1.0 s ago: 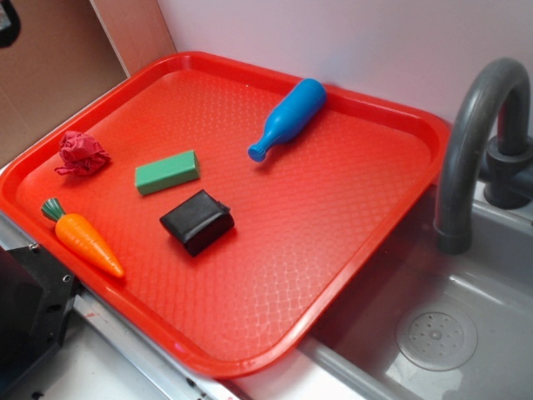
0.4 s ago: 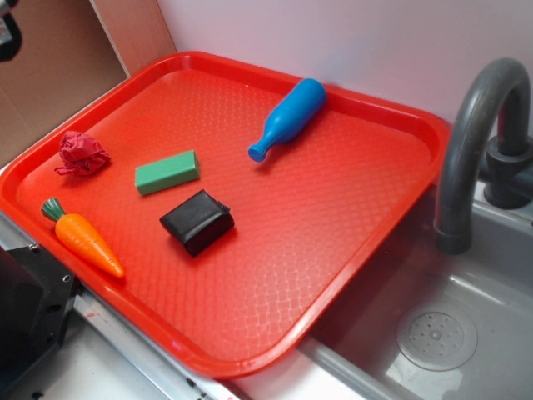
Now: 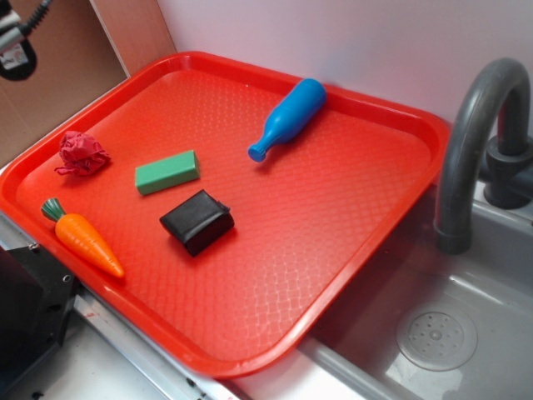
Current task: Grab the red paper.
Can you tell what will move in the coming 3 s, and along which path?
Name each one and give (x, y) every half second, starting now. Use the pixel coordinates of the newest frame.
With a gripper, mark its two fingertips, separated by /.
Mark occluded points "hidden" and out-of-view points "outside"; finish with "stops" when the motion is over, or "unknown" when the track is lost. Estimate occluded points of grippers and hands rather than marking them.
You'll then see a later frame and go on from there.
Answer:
crumpled red paper: (82, 154) (82, 154) (82, 154) (82, 154) (82, 154) (79, 153) (77, 132)
robot's right gripper: outside/(25, 73) (39, 66)/(60, 107) (52, 86)/(70, 125) (65, 119)/(76, 152) (63, 129)/(79, 164) (77, 146)/(88, 174) (69, 130)/(85, 152)

